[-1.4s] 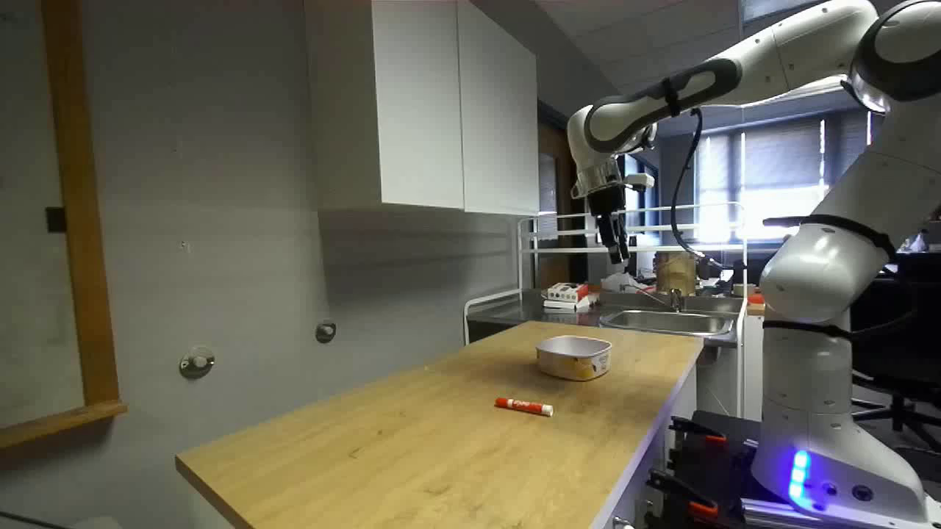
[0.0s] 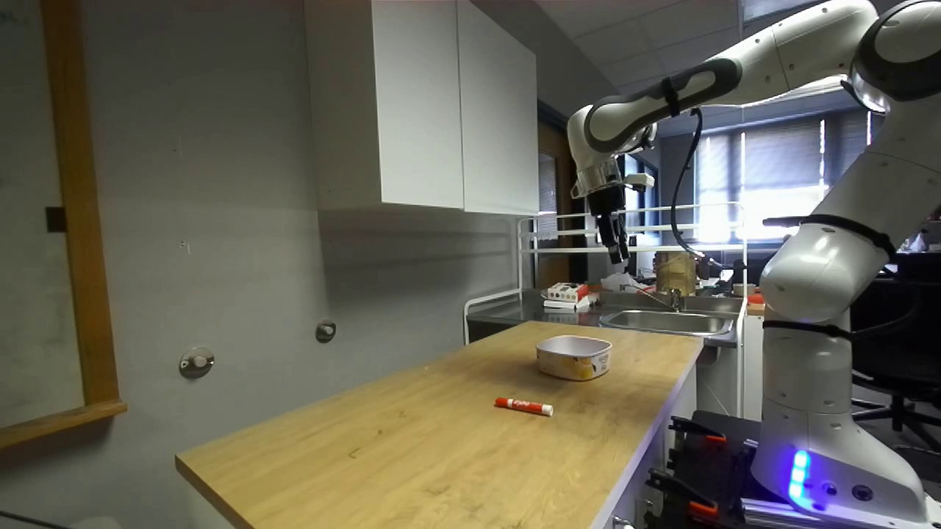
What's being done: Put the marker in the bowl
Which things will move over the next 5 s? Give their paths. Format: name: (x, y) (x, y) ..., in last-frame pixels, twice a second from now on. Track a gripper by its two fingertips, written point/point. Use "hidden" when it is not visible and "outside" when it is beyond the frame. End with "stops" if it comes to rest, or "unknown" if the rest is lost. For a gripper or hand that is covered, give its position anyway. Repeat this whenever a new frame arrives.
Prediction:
gripper: (625, 257)/(618, 262) (616, 259)/(610, 265) (593, 279)/(592, 290) (576, 312)/(581, 326) (562, 332)/(571, 347) (562, 332)/(571, 346) (542, 361)/(548, 373) (525, 382)/(525, 395) (527, 398)/(526, 411) (526, 406)/(525, 412) (524, 409)/(524, 410)

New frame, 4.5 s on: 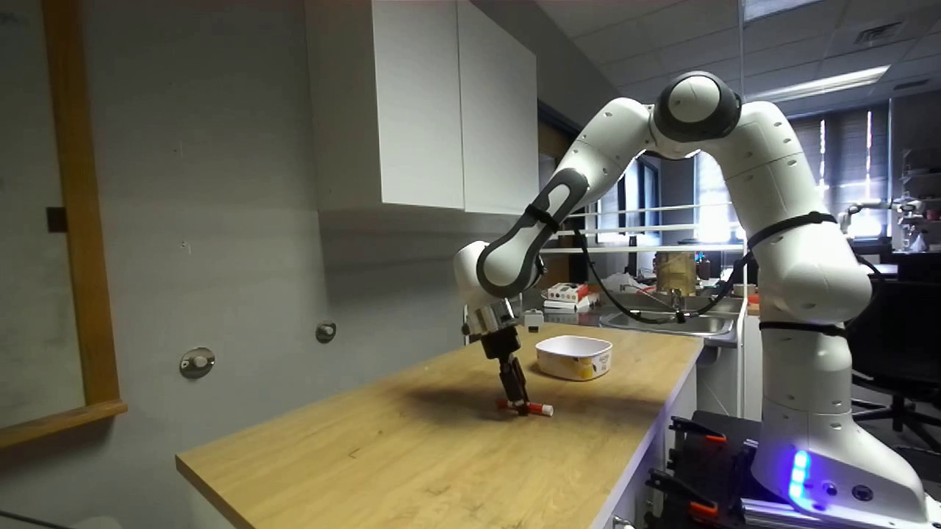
red marker: (523, 407) (514, 393) (505, 378) (499, 349) (513, 321) (534, 316) (560, 330) (573, 340) hidden hidden hidden
gripper: (526, 406)/(525, 413) (524, 409)/(524, 410) (515, 397)/(515, 398) (500, 361)/(500, 362) (513, 329)/(512, 330) (533, 325)/(533, 326) (564, 341)/(563, 342) (576, 350)/(575, 351) (578, 350)/(575, 353) (577, 343)/(570, 350) (571, 324)/(567, 331)

